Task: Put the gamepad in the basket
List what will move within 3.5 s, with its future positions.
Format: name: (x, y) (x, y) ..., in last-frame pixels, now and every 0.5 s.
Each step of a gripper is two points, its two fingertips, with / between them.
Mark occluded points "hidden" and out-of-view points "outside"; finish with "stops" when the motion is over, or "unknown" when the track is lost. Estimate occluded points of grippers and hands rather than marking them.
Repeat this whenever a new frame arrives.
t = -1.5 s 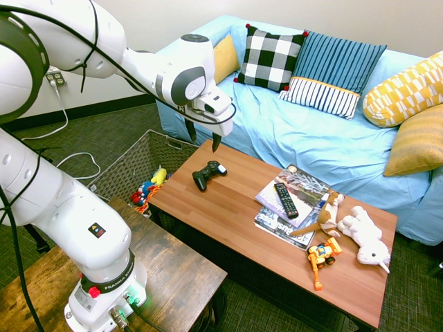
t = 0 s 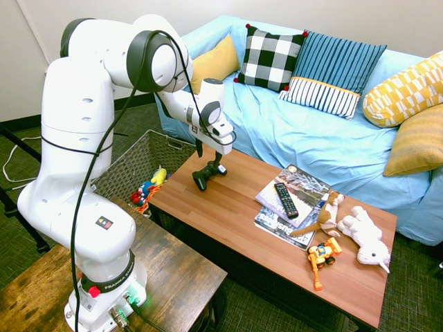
black gamepad: (209, 174) (209, 174) (209, 174) (209, 174) (209, 173) (194, 161) (175, 150) (158, 151)
gripper: (215, 165)/(202, 156) (218, 171)/(205, 162) (216, 176)/(204, 167) (215, 177)/(202, 168) (212, 177)/(203, 170) (205, 163)/(197, 159) (178, 153)/(168, 150) (166, 153)/(157, 150)

